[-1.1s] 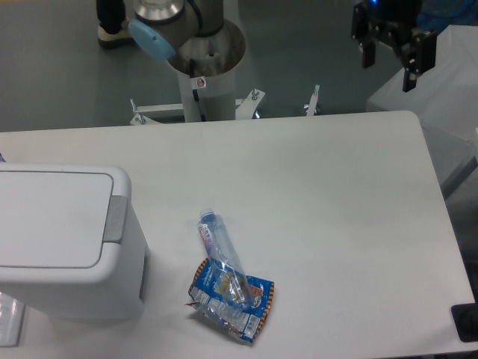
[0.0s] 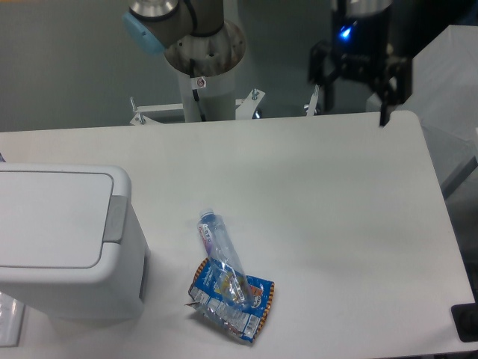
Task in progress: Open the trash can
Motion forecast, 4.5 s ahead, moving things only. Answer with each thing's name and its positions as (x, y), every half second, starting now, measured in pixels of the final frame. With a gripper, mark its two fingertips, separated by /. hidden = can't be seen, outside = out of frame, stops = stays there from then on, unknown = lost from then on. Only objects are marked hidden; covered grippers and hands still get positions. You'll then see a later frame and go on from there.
white trash can lid: (46, 219) (46, 219) (46, 219) (46, 219) (46, 219) (46, 219) (46, 219) (46, 219) (39, 212) hidden
gripper: (379, 124)/(328, 112) (314, 180)/(254, 181) (245, 204)/(185, 209) (205, 224)/(145, 229) (193, 229)/(134, 234) (184, 229)/(125, 234) (179, 230)/(121, 234) (179, 231)/(121, 235) (179, 232)/(122, 236) (199, 226)/(136, 231)

